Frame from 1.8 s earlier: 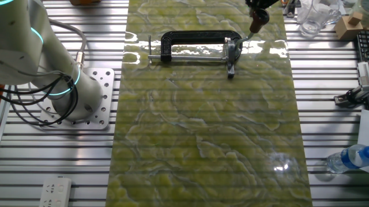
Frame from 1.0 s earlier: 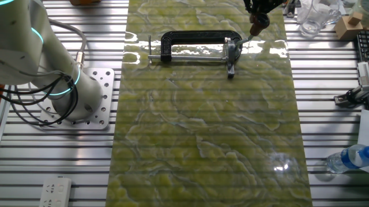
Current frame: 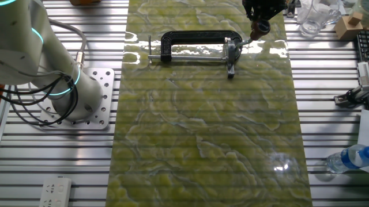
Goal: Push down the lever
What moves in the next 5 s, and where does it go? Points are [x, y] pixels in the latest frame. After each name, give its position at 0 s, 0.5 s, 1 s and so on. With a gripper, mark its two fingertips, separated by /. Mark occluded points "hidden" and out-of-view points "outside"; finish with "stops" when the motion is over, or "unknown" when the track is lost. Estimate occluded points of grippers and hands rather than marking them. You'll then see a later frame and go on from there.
metal lever with red handle: [255, 36] [255, 37] [255, 36] [255, 36] [255, 38] [255, 40] [255, 42] [255, 45] [255, 47] stops
gripper: [253, 30]/[253, 30] [253, 29]/[253, 29] [252, 28]/[252, 28] [257, 25]/[257, 25] [256, 29]/[256, 29] [257, 33]/[257, 33] [257, 36]/[257, 36] [256, 39]/[256, 39] stops

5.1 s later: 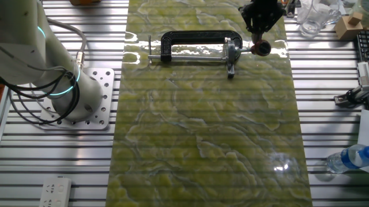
metal lever with red handle: [256, 49] [256, 53] [255, 55] [255, 55] [255, 55] [255, 55] [255, 57] [255, 58] [255, 59] [255, 62] [255, 65]
gripper: [256, 44]/[256, 44] [254, 48]/[254, 48] [254, 48]/[254, 48] [256, 46]/[256, 46] [255, 46]/[255, 46] [255, 48]/[255, 48] [253, 51]/[253, 51] [252, 54]/[252, 54] [253, 55]/[253, 55] [252, 58]/[252, 58] [251, 60]/[251, 60]

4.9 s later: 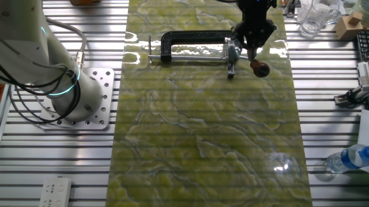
metal lever with red handle: [255, 64] [254, 68] [254, 72] [253, 75] [253, 77] [253, 78] [253, 78] [253, 78] [253, 78] [252, 79] [252, 82]
gripper: [252, 59]/[252, 59] [249, 62]/[249, 62] [249, 64]/[249, 64] [248, 66]/[248, 66] [247, 67]/[247, 67] stops

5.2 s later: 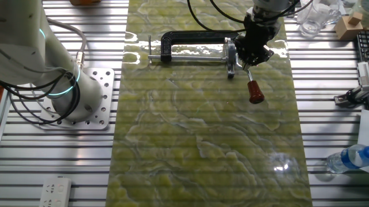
gripper: [245, 69]/[245, 69] [245, 68]/[245, 68] [243, 69]/[243, 69] [243, 69]/[243, 69] [242, 70]/[242, 70] [242, 70]/[242, 70] [243, 69]/[243, 69] [245, 60]/[245, 60] [242, 42]/[242, 42] [225, 18]/[225, 18] [200, 12]/[200, 12]

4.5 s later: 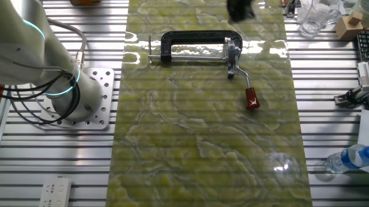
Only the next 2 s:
gripper: [225, 18]/[225, 18] [200, 12]/[200, 12] [191, 28]/[191, 28] [191, 43]/[191, 43] [199, 53]/[199, 53]

